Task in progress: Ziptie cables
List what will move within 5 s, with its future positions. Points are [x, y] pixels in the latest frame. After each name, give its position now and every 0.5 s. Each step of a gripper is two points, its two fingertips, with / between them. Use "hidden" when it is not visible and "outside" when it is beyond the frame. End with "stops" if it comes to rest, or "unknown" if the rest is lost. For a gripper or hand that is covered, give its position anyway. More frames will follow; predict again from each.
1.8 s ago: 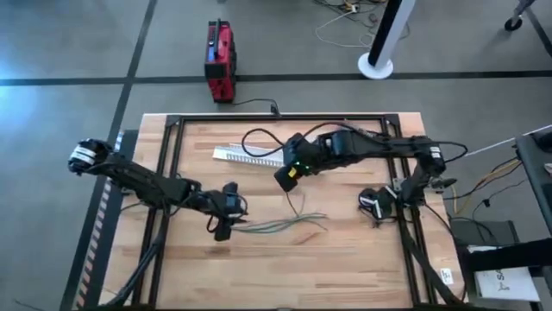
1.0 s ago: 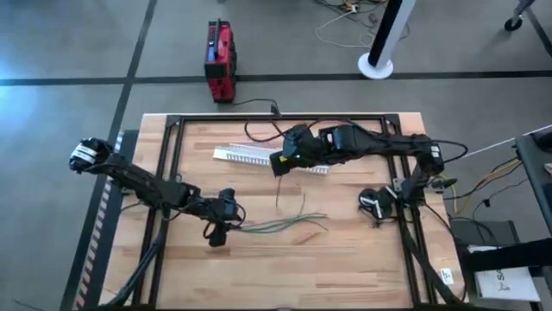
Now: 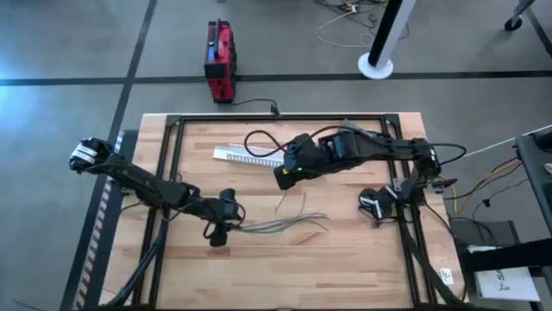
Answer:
black zip tie: [285, 193] [287, 193] [288, 193] [286, 197] [285, 203] [284, 210] [284, 216] [284, 216] stops
left gripper: [239, 226]/[238, 228] [239, 226]/[238, 228] [239, 226]/[238, 228] [239, 226]/[238, 228] [239, 226]/[238, 229] [243, 232]/[241, 237] [246, 236]/[243, 244] [245, 237]/[243, 245] [248, 241]/[245, 249] [257, 245]/[254, 253] [268, 245]/[265, 254]
right gripper: [292, 177]/[294, 177] [292, 177]/[295, 177] [292, 177]/[295, 177] [287, 179]/[290, 179] [284, 184]/[287, 184] [283, 192]/[285, 192] [282, 197]/[285, 197] stops

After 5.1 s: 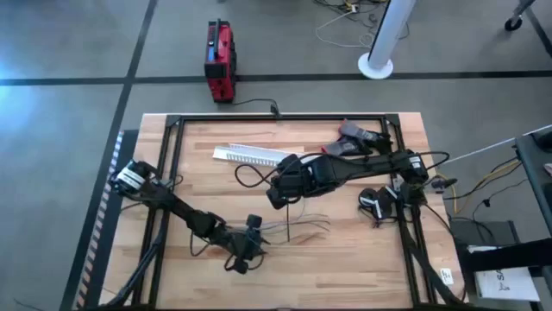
black zip tie: [288, 218] [288, 218] [288, 218] [291, 220] [294, 222] [298, 225] [302, 235] stops
left gripper: [271, 244]/[268, 253] [276, 241]/[274, 249] [276, 242]/[275, 246] [279, 238]/[279, 242] [283, 234]/[282, 238] [286, 231]/[285, 234] [288, 223]/[286, 241] [294, 207]/[296, 222] [294, 205]/[295, 215] [295, 205]/[295, 210] [296, 207]/[296, 209]
right gripper: [286, 195]/[289, 195] [286, 195]/[289, 195] [286, 195]/[289, 195] [290, 196]/[292, 196] [293, 198]/[295, 198] [296, 199]/[298, 199] [296, 206]/[298, 206] [295, 209]/[298, 209] [293, 209]/[296, 209] [293, 206]/[294, 211] [295, 205]/[294, 216]

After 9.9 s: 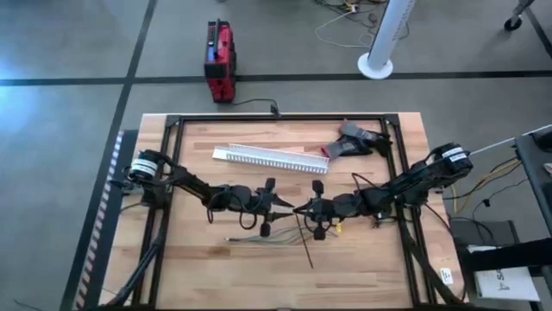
right gripper: [292, 209]/[293, 212] [293, 210]/[294, 213] [294, 211]/[295, 213] [295, 210]/[296, 213] [295, 209]/[296, 213] [296, 209]/[296, 213] [295, 208]/[295, 213] [296, 208]/[296, 214] [300, 211]/[301, 219] [304, 214]/[305, 224] [307, 216]/[308, 227]

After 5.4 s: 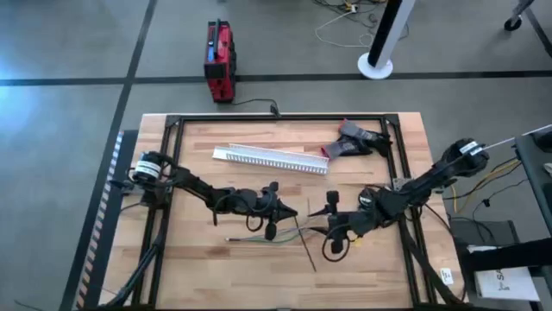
right gripper: [307, 216]/[308, 227] [307, 216]/[308, 227] [307, 216]/[308, 227] [306, 219]/[307, 230] [305, 228]/[308, 237] [309, 242]/[312, 251] [315, 256]/[320, 264] [322, 261]/[326, 269] [319, 266]/[324, 274] [315, 270]/[322, 277] [314, 272]/[319, 278]

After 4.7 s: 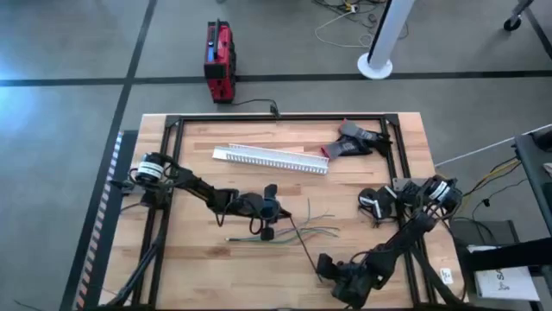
black zip tie: [306, 250] [306, 250] [304, 250] [305, 249] [305, 244] [300, 242] [294, 240] [290, 239] stops
left gripper: [292, 213]/[291, 216] [292, 213]/[291, 216] [292, 214]/[291, 216] [292, 215]/[291, 217] [293, 216]/[293, 219] [297, 216]/[296, 219] [295, 223]/[294, 226] [293, 226]/[292, 229] stops
right gripper: [316, 271]/[322, 277] [313, 273]/[318, 278] [310, 272]/[314, 276] [308, 269]/[311, 271] [305, 265]/[307, 267] [298, 264]/[300, 266] [292, 255]/[293, 257] [289, 249]/[289, 251] stops

